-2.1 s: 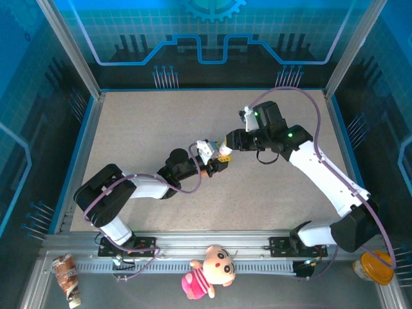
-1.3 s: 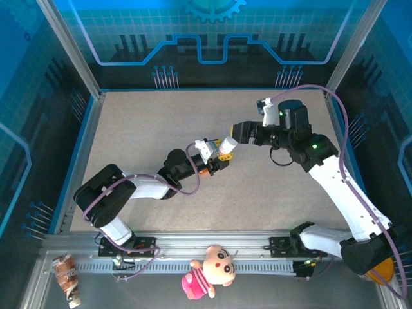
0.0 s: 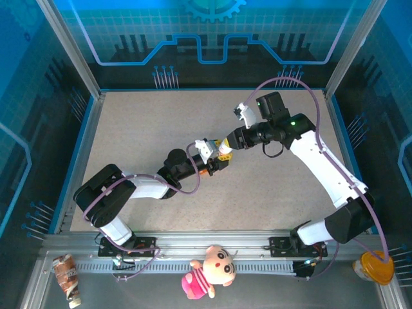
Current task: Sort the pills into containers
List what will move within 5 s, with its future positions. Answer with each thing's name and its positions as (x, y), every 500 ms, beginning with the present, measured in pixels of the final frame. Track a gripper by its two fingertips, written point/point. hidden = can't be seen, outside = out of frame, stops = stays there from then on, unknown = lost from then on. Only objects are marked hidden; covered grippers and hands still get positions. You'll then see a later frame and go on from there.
robot's right gripper: (227, 142)/(233, 140) (222, 140)/(233, 142) (233, 131)/(248, 130) (226, 141)/(239, 133) (228, 143)/(235, 137) (226, 142)/(232, 141) (218, 134)/(232, 137) (228, 133)/(243, 126) (225, 146)/(237, 138) (227, 144)/(232, 141) (222, 141)/(230, 141)

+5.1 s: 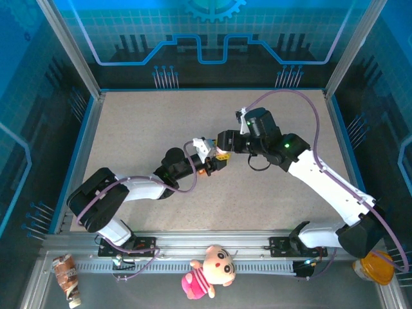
white pill bottle with orange label: (222, 149) (225, 150) (225, 151) (225, 151) (225, 154) (225, 152) (225, 151) (224, 151) (224, 151) (224, 151) (231, 146)
robot's left gripper: (224, 146)/(229, 155) (228, 149)/(233, 158) (230, 149)/(234, 159) (230, 150)/(233, 159) (227, 155)/(231, 163) (228, 150)/(233, 159) (229, 150)/(233, 159) (229, 150)/(233, 159) (228, 151)/(232, 160) (227, 149)/(232, 158) (222, 140)/(234, 160)
robot's right gripper: (220, 140)/(232, 140) (228, 138)/(242, 129) (227, 149)/(237, 141) (228, 148)/(234, 143) (228, 151)/(234, 149) (229, 139)/(245, 137) (225, 149)/(239, 141) (226, 150)/(234, 145) (226, 148)/(232, 146) (226, 146)/(231, 145) (230, 140)/(236, 140)

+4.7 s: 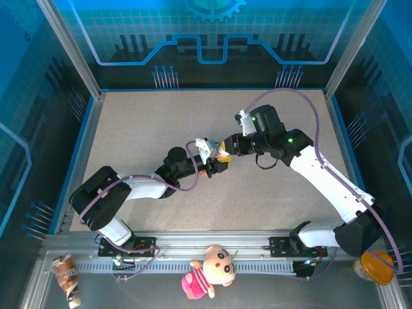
white pill bottle with orange label: (224, 151) (236, 142) (256, 152) (256, 147) stops
robot's left gripper: (227, 149)/(231, 158) (216, 145)/(229, 164) (199, 147)/(216, 163) (196, 147)/(215, 161) (194, 147)/(213, 160) (188, 137)/(209, 147) (173, 128)/(194, 133) (184, 132)/(185, 133) (186, 138)/(187, 138) (190, 142)/(190, 142) (194, 151)/(194, 151)
robot's right gripper: (225, 145)/(231, 144) (240, 134)/(246, 134) (256, 145)/(262, 145) (256, 142)/(263, 142) (249, 145)/(264, 144) (241, 123)/(258, 122) (215, 150)/(230, 146) (215, 160)/(229, 155) (213, 161)/(227, 157) stops

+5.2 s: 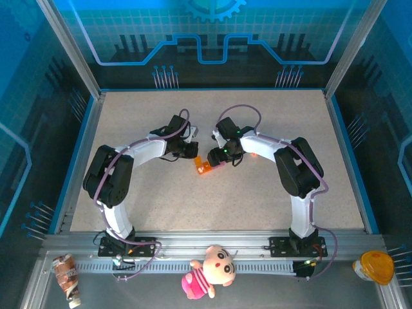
robot's left gripper: (195, 154)/(195, 154) (197, 156)/(197, 156) (200, 164)/(200, 164) (203, 169)/(203, 169) (202, 171)/(202, 171) (203, 170)/(203, 170) (203, 170)/(203, 170) (201, 170)/(201, 170) (200, 171)/(200, 171) (200, 170)/(200, 170) (193, 151)/(199, 153)
robot's right gripper: (213, 163)/(226, 159) (212, 163)/(226, 159) (212, 163)/(226, 159) (212, 163)/(225, 160) (212, 163)/(225, 160) (212, 164)/(225, 160) (212, 163)/(225, 160) (212, 163)/(225, 160) (212, 163)/(225, 160) (212, 163)/(225, 160) (209, 156)/(222, 152)

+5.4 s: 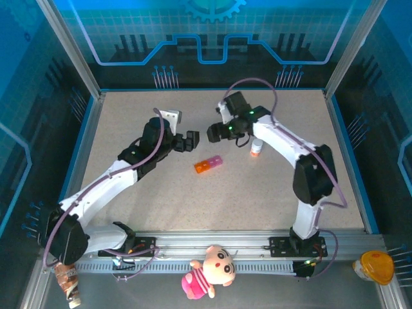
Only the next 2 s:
robot's left gripper: (173, 129)/(195, 133) (151, 126)/(176, 129) (125, 142)/(150, 141) (134, 150)/(157, 151) (133, 141)/(154, 141)
robot's right gripper: (211, 138)/(226, 135) (254, 122)/(277, 123) (281, 136)/(305, 141) (273, 149)/(296, 149) (271, 145)/(293, 144)

